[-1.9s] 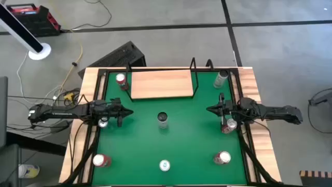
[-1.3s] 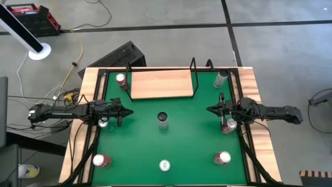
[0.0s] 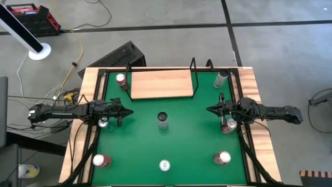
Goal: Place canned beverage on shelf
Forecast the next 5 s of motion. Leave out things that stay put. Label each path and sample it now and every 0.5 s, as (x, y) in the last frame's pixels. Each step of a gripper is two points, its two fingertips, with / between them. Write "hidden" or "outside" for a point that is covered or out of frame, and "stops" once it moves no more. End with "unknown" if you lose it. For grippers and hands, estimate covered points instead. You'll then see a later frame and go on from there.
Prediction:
robot's left gripper: (134, 112)/(134, 112) (134, 113)/(134, 113) (134, 111)/(134, 111) (133, 110)/(133, 110) (135, 110)/(135, 110) (138, 99)/(138, 99) (142, 97)/(142, 102) (142, 93)/(144, 104) (145, 97)/(146, 107) stops
robot's right gripper: (206, 109)/(206, 109) (206, 109)/(206, 109) (206, 109)/(206, 108) (225, 92)/(224, 91) (224, 85)/(224, 84) (208, 81)/(208, 81) (182, 94)/(183, 92) (208, 119)/(213, 114) (218, 143)/(226, 141) (223, 159)/(234, 156) (220, 156)/(234, 152)

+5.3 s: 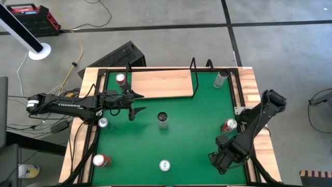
red soda can: hidden hidden hidden (212, 154) (193, 123) (182, 95) (177, 84) stops
robot's right gripper: (218, 160)/(232, 157) (216, 161)/(229, 157) (217, 164)/(228, 159) (208, 154)/(219, 148) (191, 123)/(199, 117) (183, 95)/(189, 87) (179, 84)/(182, 74) stops

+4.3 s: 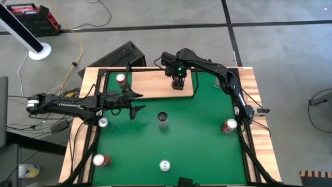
robot's right gripper: (180, 86)/(182, 75) (179, 87)/(181, 76) (179, 86)/(182, 76) (180, 84)/(184, 74) (178, 84)/(179, 74) (179, 88)/(181, 77) (180, 89)/(183, 78) (183, 82)/(186, 71) (177, 94)/(178, 87) (181, 89)/(181, 89) (179, 88)/(179, 88)

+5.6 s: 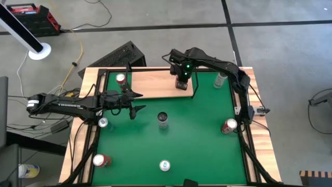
red soda can: (181, 80) (182, 76) (183, 73) (183, 70) stops
robot's left gripper: (144, 96)/(146, 105) (144, 96)/(146, 105) (144, 96)/(146, 105) (144, 96)/(146, 105) (144, 96)/(146, 105) (144, 95)/(147, 105) (127, 102)/(128, 112) (117, 95)/(121, 105) (145, 106)/(143, 117) (165, 108)/(165, 120) (175, 110)/(174, 122)
robot's right gripper: (180, 84)/(180, 84) (184, 78)/(184, 78) (184, 74)/(184, 74) (183, 72)/(183, 72) (184, 70)/(184, 70) (182, 75)/(182, 74) (183, 85)/(183, 85) (181, 98)/(181, 98) (185, 114)/(185, 113) (207, 114)/(207, 113) (212, 113)/(212, 112)

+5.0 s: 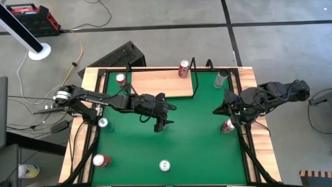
robot's left gripper: (175, 110)/(174, 122) (168, 111)/(168, 122) (168, 109)/(168, 120) (167, 106)/(169, 119) (139, 110)/(139, 123) (116, 101)/(121, 113) (116, 82)/(122, 92) (120, 72)/(121, 83) (121, 71)/(122, 82) (122, 74)/(123, 84) (120, 78)/(121, 85)
robot's right gripper: (212, 113)/(212, 112) (206, 115)/(206, 114) (204, 115)/(204, 115) (203, 111)/(203, 111) (203, 109)/(203, 108) (202, 106)/(202, 106) (201, 107)/(201, 106) (203, 108)/(203, 107) (205, 106)/(205, 105) stops

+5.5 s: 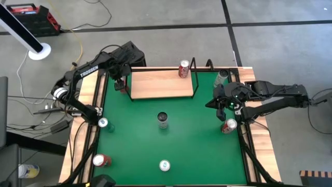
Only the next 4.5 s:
red soda can: (122, 86) (117, 90) (118, 90) (120, 96) (125, 105) (137, 108) (153, 105) (163, 92) (163, 81) (158, 85)
robot's left gripper: (119, 82)/(121, 88) (115, 83)/(117, 89) (115, 83)/(117, 90) (115, 89)/(118, 96) (122, 98)/(124, 106) (133, 102)/(134, 111) (151, 97)/(151, 107) (160, 82)/(160, 91) (161, 73)/(162, 82) (158, 78)/(158, 86)

